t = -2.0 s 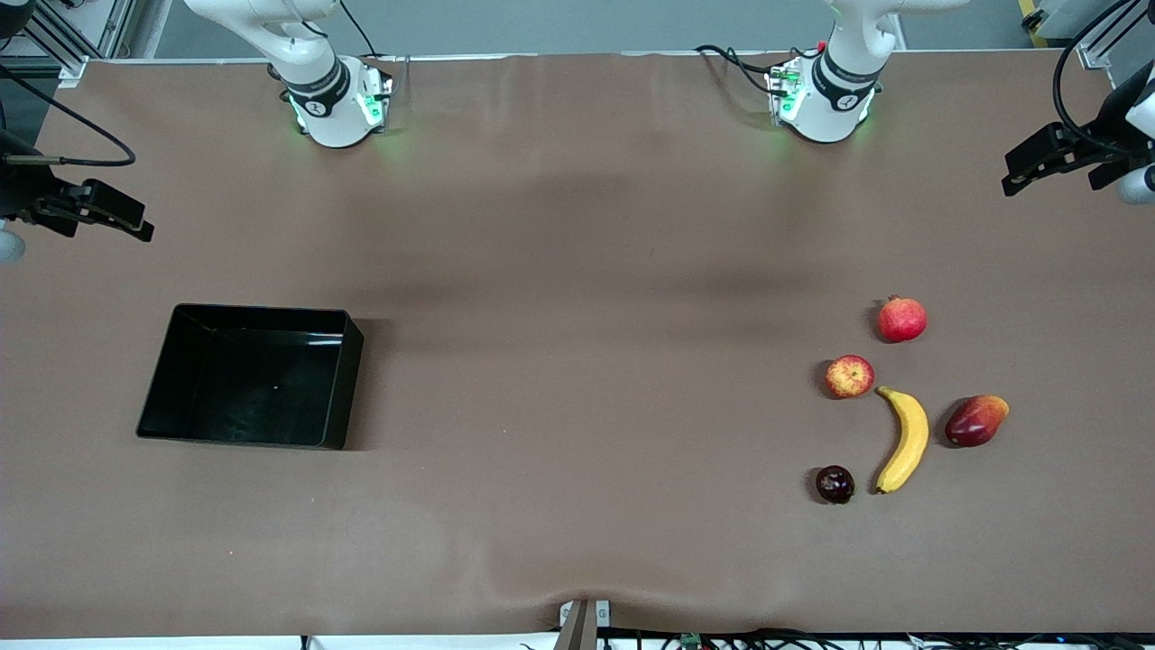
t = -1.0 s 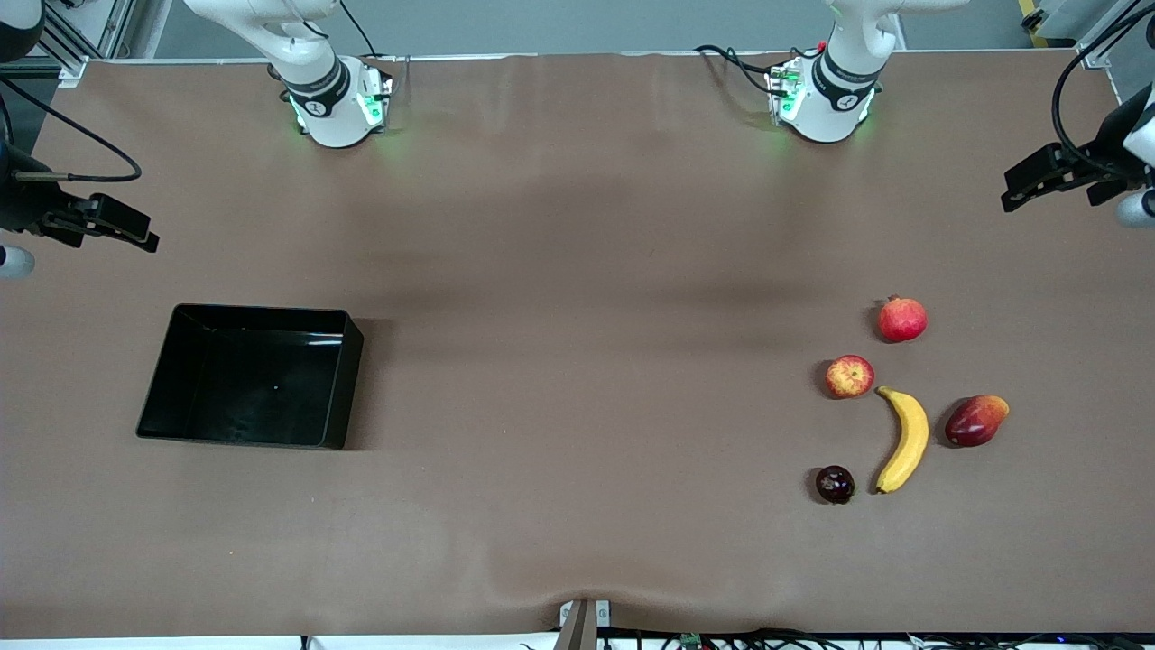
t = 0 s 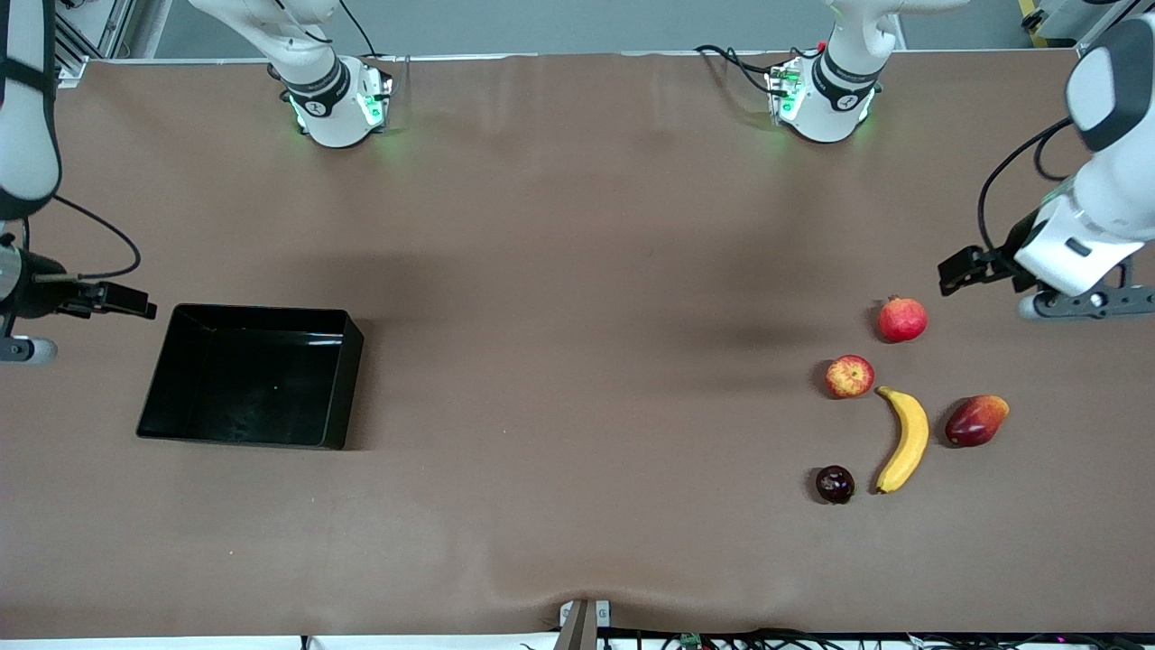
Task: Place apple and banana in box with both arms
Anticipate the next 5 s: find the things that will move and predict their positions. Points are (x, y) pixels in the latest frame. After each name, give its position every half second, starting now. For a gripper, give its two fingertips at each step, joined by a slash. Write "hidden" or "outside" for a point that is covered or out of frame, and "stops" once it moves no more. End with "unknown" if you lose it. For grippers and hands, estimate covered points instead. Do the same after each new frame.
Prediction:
black box: (251, 376) (251, 376) (251, 376) (251, 376) (251, 376) (245, 378) (246, 373) (314, 357) (420, 349) (515, 343) (595, 338)
red-yellow apple: (848, 376) (848, 376) (848, 376) (848, 376) (848, 376) (848, 376) (847, 376) (845, 372) (848, 360) (844, 342) (832, 315)
robot's left gripper: (944, 291)/(1010, 288) (914, 319)/(975, 317) (892, 341)/(950, 340) (861, 366)/(915, 366) (846, 380)/(896, 379) (835, 384)/(883, 382) (832, 382)/(879, 379) (828, 378)/(867, 375) (831, 370)/(870, 368) (830, 341)/(873, 342) (814, 312)/(860, 314)
robot's right gripper: (90, 312)/(150, 313) (95, 349)/(150, 346) (109, 360)/(160, 356) (135, 372)/(183, 369) (161, 373)/(192, 371) (169, 386)/(170, 386) (144, 393)/(146, 393) (215, 390)/(217, 390) (319, 379)/(321, 379) (444, 352)/(446, 352) (512, 341)/(513, 341)

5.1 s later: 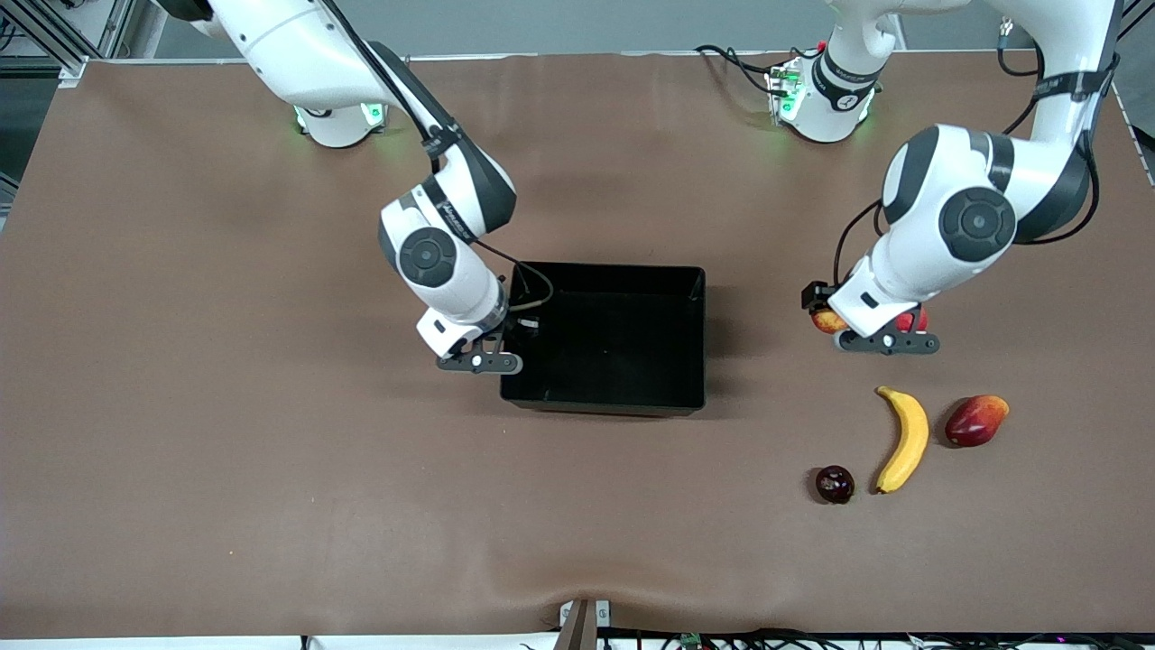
black box: (605, 338) (619, 332) (633, 327) stops
red-yellow apple: (830, 312) (773, 313) (716, 314) (691, 314) hidden hidden hidden hidden (680, 318) stops
robot's left gripper: (813, 309)/(859, 311) (759, 297)/(805, 295) (696, 314)/(739, 305) (667, 322)/(708, 310) (656, 319)/(694, 304) (654, 320)/(690, 304) (654, 319)/(690, 305) (649, 330)/(693, 313) (674, 334)/(723, 312) (796, 366)/(852, 348) (891, 399)/(948, 398)
robot's right gripper: (515, 340)/(517, 340) (536, 331)/(537, 331) (543, 330)/(552, 330) (521, 339)/(564, 339) (459, 363)/(510, 367) (345, 366)/(400, 366) (226, 339)/(285, 337) (123, 279)/(191, 279) (57, 214)/(133, 217) (55, 205)/(130, 206) (58, 203)/(133, 205)

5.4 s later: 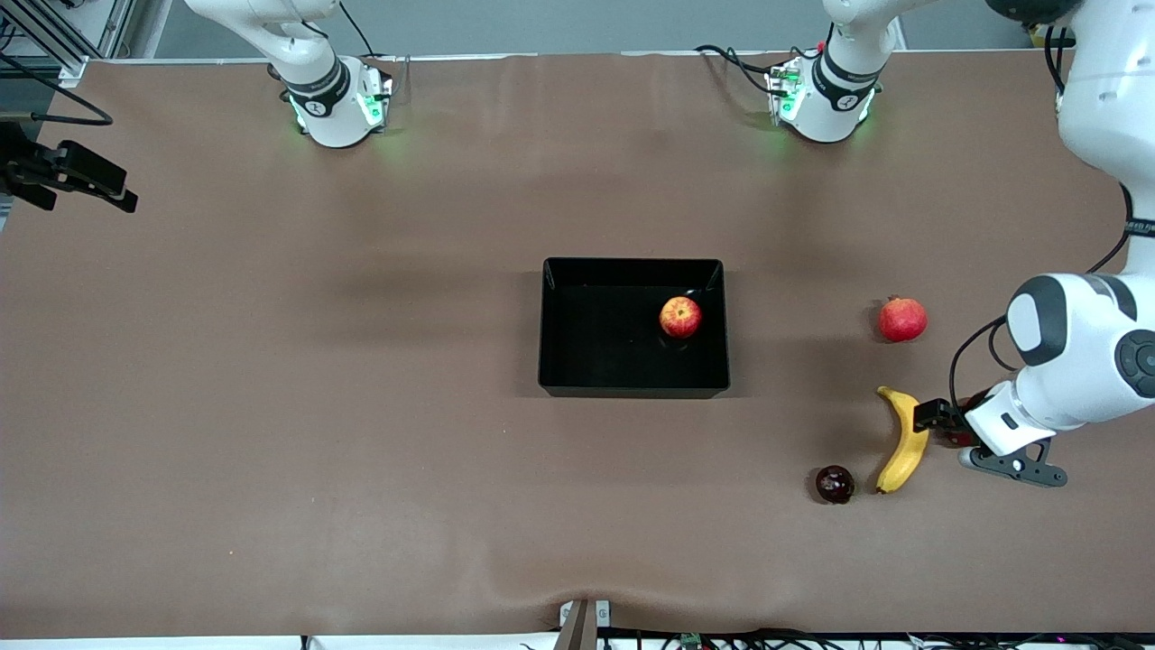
yellow banana: (906, 437) (906, 437) (906, 437) (936, 437) (945, 396) (872, 368) (791, 343) (720, 317) (659, 306) (626, 307) (612, 313)
robot's left gripper: (919, 429)/(972, 442) (901, 438)/(950, 455) (893, 444)/(927, 458) (927, 449)/(949, 458) (948, 404)/(973, 413) (869, 376)/(893, 380) (786, 349)/(810, 347) (718, 323)/(741, 320) (659, 311)/(681, 306) (626, 311)/(646, 307) (611, 315)/(631, 312)

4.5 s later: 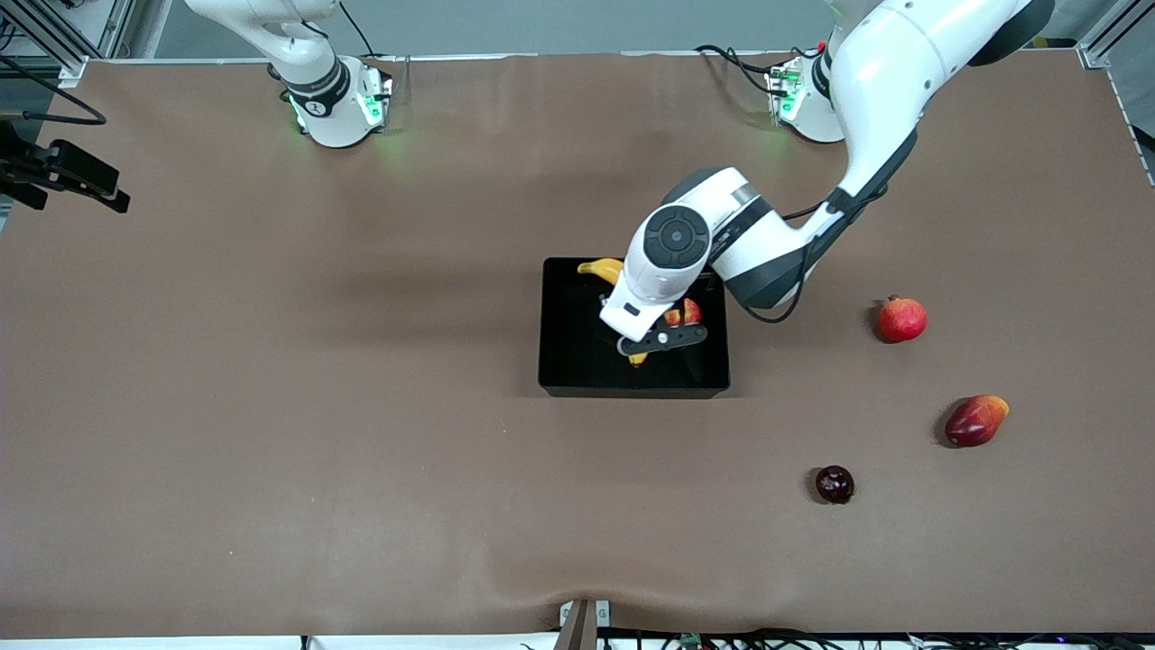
yellow banana: (626, 307) (612, 312) (606, 319) (600, 326) (595, 333) stops
robot's left gripper: (626, 310)/(647, 307) (611, 315)/(631, 312) (603, 327)/(623, 324) (594, 333)/(613, 330) (591, 336)/(611, 332) (583, 355)/(630, 345) (659, 365)/(713, 347) (824, 353)/(885, 330) (972, 311)/(1041, 288) (1035, 262)/(1115, 244) (1057, 232)/(1141, 219)

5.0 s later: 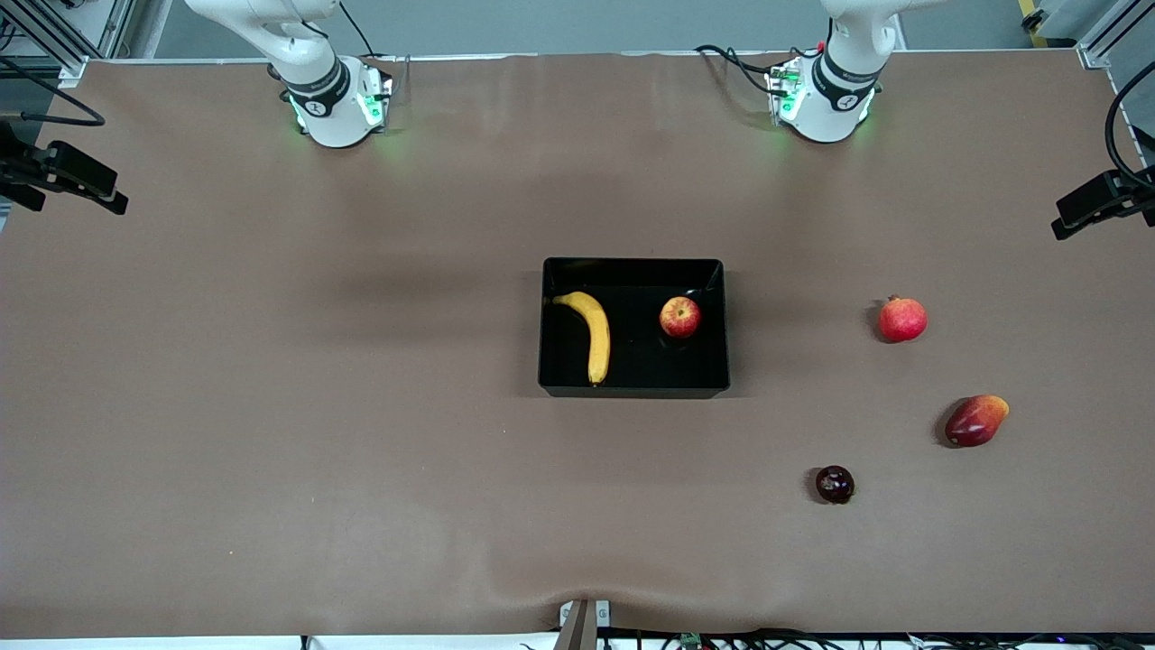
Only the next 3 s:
robot's left gripper: (1057, 233)/(1141, 220) (1060, 206)/(1143, 195) (1048, 182)/(1129, 173) (1012, 178)/(1093, 173) (993, 179)/(1072, 174) (990, 185)/(1069, 179) (985, 187)/(1063, 182)

